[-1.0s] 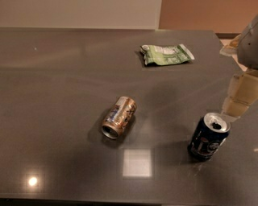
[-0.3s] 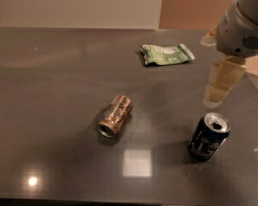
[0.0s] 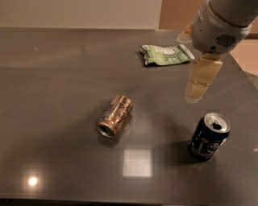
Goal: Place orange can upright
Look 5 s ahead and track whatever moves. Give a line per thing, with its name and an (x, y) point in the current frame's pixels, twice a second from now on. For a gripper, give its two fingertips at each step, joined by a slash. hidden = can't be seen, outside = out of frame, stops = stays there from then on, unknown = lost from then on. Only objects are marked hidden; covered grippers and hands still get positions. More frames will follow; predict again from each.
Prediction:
orange can: (115, 116) (118, 117) (118, 117) (115, 116) (117, 117) (122, 119) (131, 125) (132, 125) (128, 122) (135, 121) (135, 117)
robot gripper: (178, 39)/(191, 101) (146, 43)/(170, 101) (123, 49)/(156, 103) (103, 70)/(149, 116) (102, 93)/(159, 130) (108, 110)/(171, 140) (110, 118)/(175, 142) (107, 119)/(170, 140) (109, 124)/(164, 142) (116, 128)/(153, 141) (117, 126)/(146, 137)

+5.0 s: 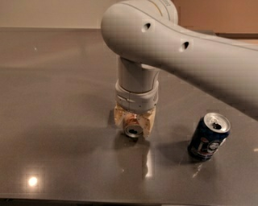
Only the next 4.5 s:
orange can: (135, 117) (136, 107) (135, 85) (140, 77) (148, 76) (148, 80) (148, 84) (148, 88) (147, 93) (144, 95)
robot gripper: (117, 126)/(146, 137) (119, 110)/(145, 123) (116, 82)/(136, 99) (122, 69)/(137, 87) (131, 63)/(141, 79) (133, 65)/(143, 80) (136, 67)/(145, 82) (137, 70)/(147, 84) (137, 74)/(147, 89) (136, 74)/(145, 88)

